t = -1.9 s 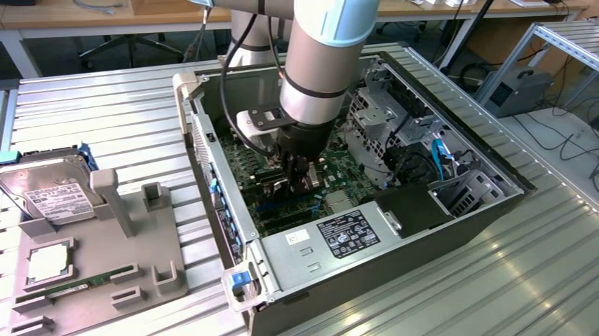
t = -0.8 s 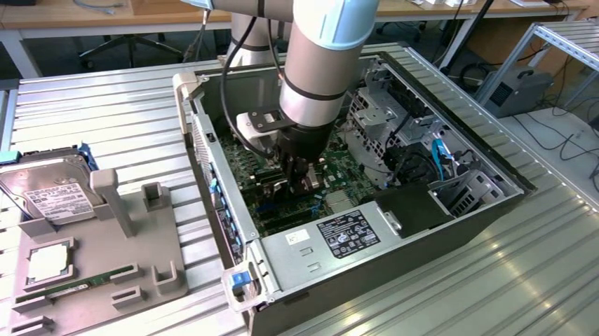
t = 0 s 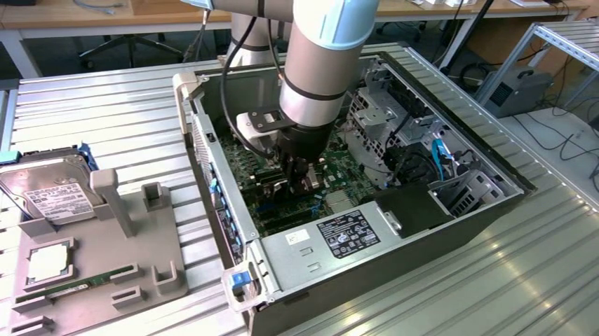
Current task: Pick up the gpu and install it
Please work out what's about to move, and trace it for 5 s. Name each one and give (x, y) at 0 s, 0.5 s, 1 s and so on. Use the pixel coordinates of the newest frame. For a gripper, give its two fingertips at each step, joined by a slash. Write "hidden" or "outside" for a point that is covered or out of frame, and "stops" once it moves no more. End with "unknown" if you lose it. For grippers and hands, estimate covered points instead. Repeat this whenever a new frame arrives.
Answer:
black robot gripper: (296, 188)/(299, 192) (294, 185)/(301, 195) (290, 177)/(307, 201) (290, 173)/(309, 198) (289, 170)/(311, 196) (290, 171)/(310, 195) (292, 175)/(305, 192) (294, 179)/(302, 189) stops

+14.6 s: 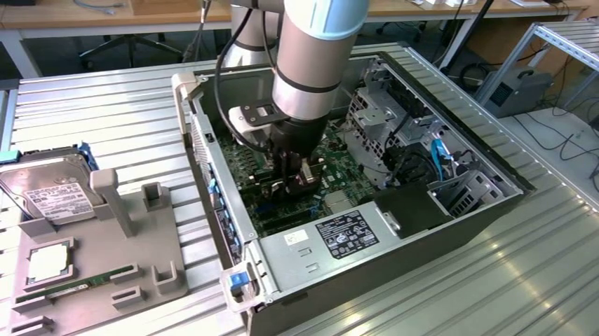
black robot gripper: (289, 180)/(299, 192) (289, 167)/(303, 182) (289, 154)/(306, 173) (288, 140)/(310, 163) (288, 133)/(312, 157) (288, 133)/(312, 157) (288, 133)/(312, 157) (291, 136)/(309, 156) (295, 143)/(303, 152) (298, 147)/(299, 149) (298, 147)/(300, 149)

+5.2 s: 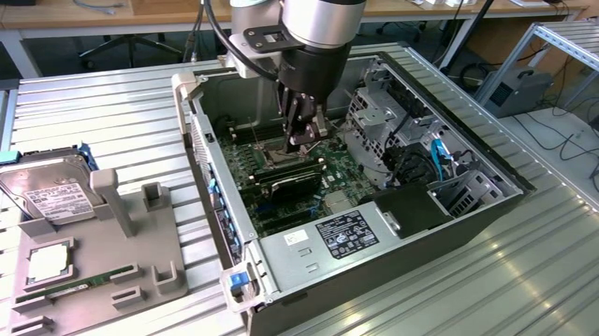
black robot gripper: (299, 147)/(300, 149) (299, 150)/(301, 153) (299, 153)/(301, 156) (298, 156)/(299, 159) (296, 160)/(298, 163) (296, 162)/(297, 165) (295, 162)/(297, 165) (295, 164)/(297, 167) (294, 166)/(296, 169) stops

